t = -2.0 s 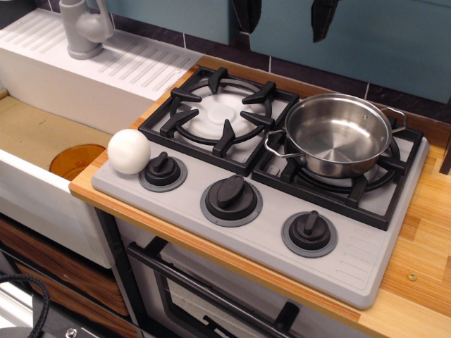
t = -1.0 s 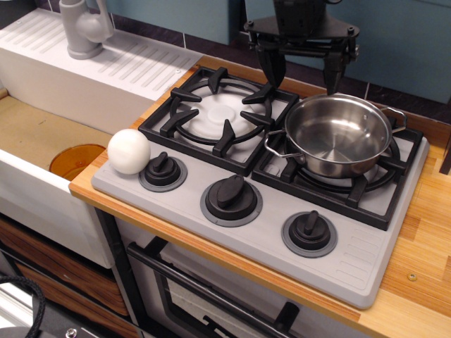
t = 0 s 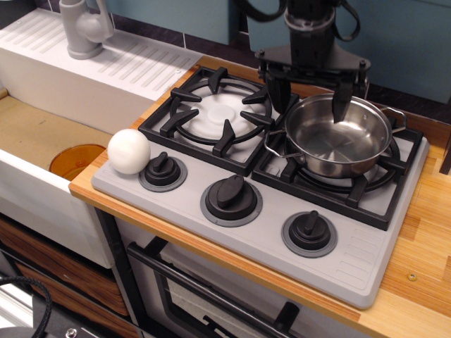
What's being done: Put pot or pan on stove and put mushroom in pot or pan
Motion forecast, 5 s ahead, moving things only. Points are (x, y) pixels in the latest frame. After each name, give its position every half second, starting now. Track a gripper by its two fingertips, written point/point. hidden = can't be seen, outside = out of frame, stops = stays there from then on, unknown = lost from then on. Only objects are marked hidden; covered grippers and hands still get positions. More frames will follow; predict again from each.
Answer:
steel pot: (338, 136) (338, 136) (339, 136) (337, 138) (321, 127) (297, 83) (252, 56) (227, 64) (213, 75) (215, 92) (215, 96)
black robot gripper: (281, 113)/(338, 122) (274, 143)/(327, 153) (280, 148)/(317, 154) (281, 146)/(299, 150) (266, 127)/(280, 130) (242, 79)/(256, 83) (202, 54)/(216, 57) (183, 64)/(195, 68) (171, 75)/(184, 80) (170, 87)/(189, 94) (164, 73)/(198, 79)

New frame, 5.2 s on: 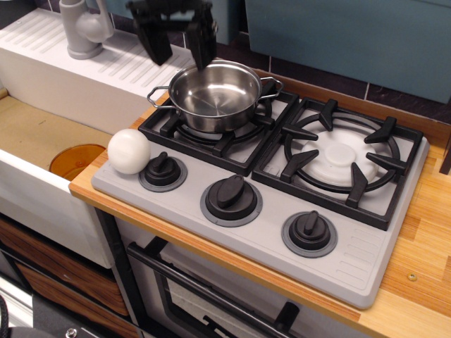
white toy mushroom: (129, 152) (129, 152) (129, 152) (129, 152) (129, 152) (129, 152) (126, 151) (122, 150) (128, 135) (144, 86) (177, 74)
black robot gripper: (161, 65)/(202, 70) (166, 39)/(209, 43) (152, 38)/(197, 48) (124, 60)/(173, 79) (115, 93)/(164, 113) (110, 122)/(156, 139) (105, 142)/(151, 157) (101, 148)/(146, 160) (108, 137)/(155, 149) (123, 90)/(172, 100) (156, 80)/(204, 86)

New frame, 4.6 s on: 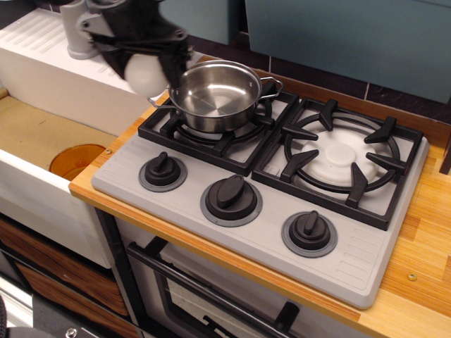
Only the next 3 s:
white toy mushroom: (147, 75) (185, 74) (215, 81) (229, 90) (227, 89) (226, 87) (231, 94)
black robot gripper: (125, 79)/(175, 88) (164, 81)/(212, 86) (170, 80)/(219, 86) (161, 59)/(214, 65) (151, 29)/(208, 37) outside outside

